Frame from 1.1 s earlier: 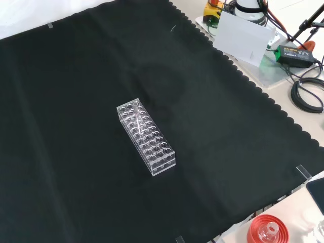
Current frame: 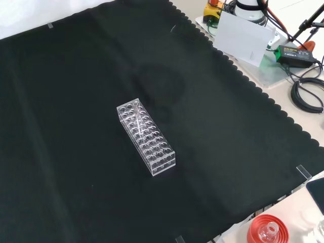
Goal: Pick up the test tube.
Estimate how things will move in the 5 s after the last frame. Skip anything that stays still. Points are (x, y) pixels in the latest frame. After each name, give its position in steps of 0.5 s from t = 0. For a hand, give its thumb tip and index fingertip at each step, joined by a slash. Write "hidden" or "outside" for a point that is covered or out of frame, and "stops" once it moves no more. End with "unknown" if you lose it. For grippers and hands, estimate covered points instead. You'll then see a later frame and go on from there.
white five-fingered robot hand: outside outside outside outside outside outside (163, 55)/(127, 51) (166, 78)/(134, 78) (161, 95)/(131, 95) (154, 102)/(123, 104) (153, 105)/(126, 108)

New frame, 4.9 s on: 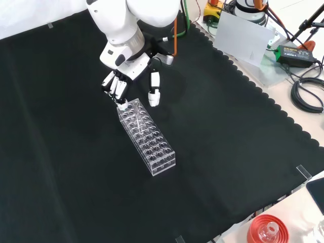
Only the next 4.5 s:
clear glass test tube: (139, 124) (139, 124) (139, 124) (139, 123) (139, 123) (140, 122) (140, 118) (138, 110) (135, 98) (133, 90)
white five-fingered robot hand: (153, 105)/(125, 108) (153, 106)/(130, 107) (153, 110)/(131, 111) (150, 111)/(133, 112) (145, 111)/(134, 111) (143, 110)/(136, 110) (143, 107)/(136, 107) (142, 100)/(136, 100) (141, 88)/(135, 88) (141, 82)/(135, 80)

